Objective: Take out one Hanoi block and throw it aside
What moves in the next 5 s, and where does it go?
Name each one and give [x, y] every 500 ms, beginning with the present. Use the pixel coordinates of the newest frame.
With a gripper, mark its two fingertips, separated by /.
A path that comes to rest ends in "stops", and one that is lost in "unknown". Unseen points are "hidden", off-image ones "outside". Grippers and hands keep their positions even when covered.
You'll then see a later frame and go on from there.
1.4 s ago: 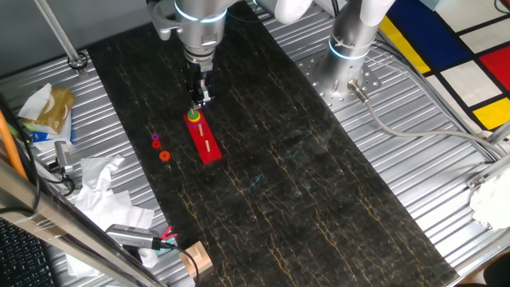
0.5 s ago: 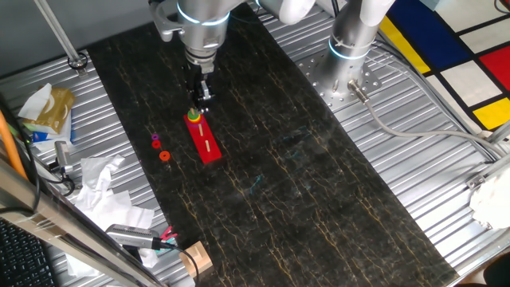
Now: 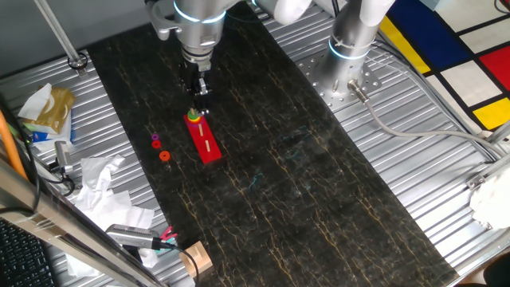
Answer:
gripper: [197, 113]/[187, 94] [194, 114]/[183, 94] [190, 112]/[181, 98] [185, 112]/[176, 98] [184, 113]/[175, 99] [184, 113]/[175, 99] [184, 114]/[175, 99] [183, 114]/[175, 100] stops

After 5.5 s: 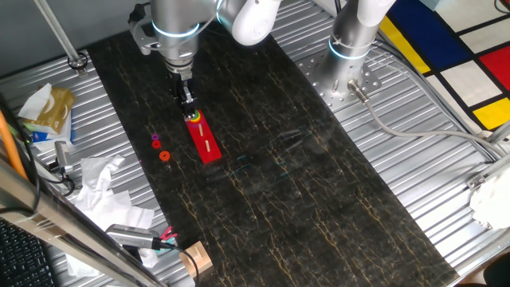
gripper: [186, 119]/[178, 105] [189, 118]/[181, 105] [192, 119]/[184, 105] [194, 119]/[186, 106] [194, 121]/[186, 107] [196, 122]/[188, 108] stops

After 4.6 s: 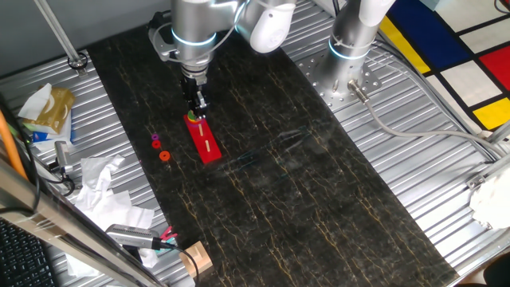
green Hanoi ring: [194, 115] [194, 115] [194, 115] [194, 115] [194, 115] [194, 115] [194, 114] [193, 109] [191, 106] [189, 103] [187, 103]
gripper: [196, 119]/[191, 110] [196, 119]/[191, 110] [196, 119]/[192, 111] [196, 118]/[192, 111] [196, 118]/[192, 111] [196, 118]/[192, 111] [196, 118]/[192, 111] [194, 112]/[189, 105] [192, 112]/[187, 105] [192, 106]/[188, 99] [189, 105]/[185, 98]

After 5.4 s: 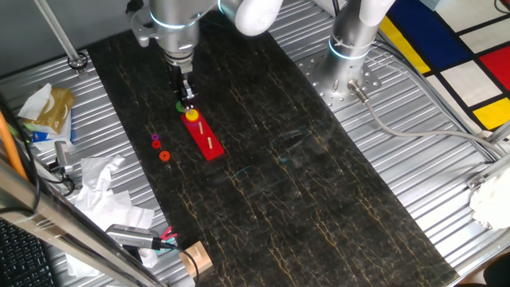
green Hanoi ring: [182, 106] [178, 115] [174, 126] [172, 137] [171, 145] [168, 153] [166, 157] [168, 159] stops
gripper: [184, 111]/[180, 103] [180, 119]/[176, 111] [177, 130]/[173, 122] [174, 141]/[170, 133] [174, 148]/[170, 140] [171, 155]/[166, 147] [170, 159]/[165, 150] [171, 160]/[166, 152] stops

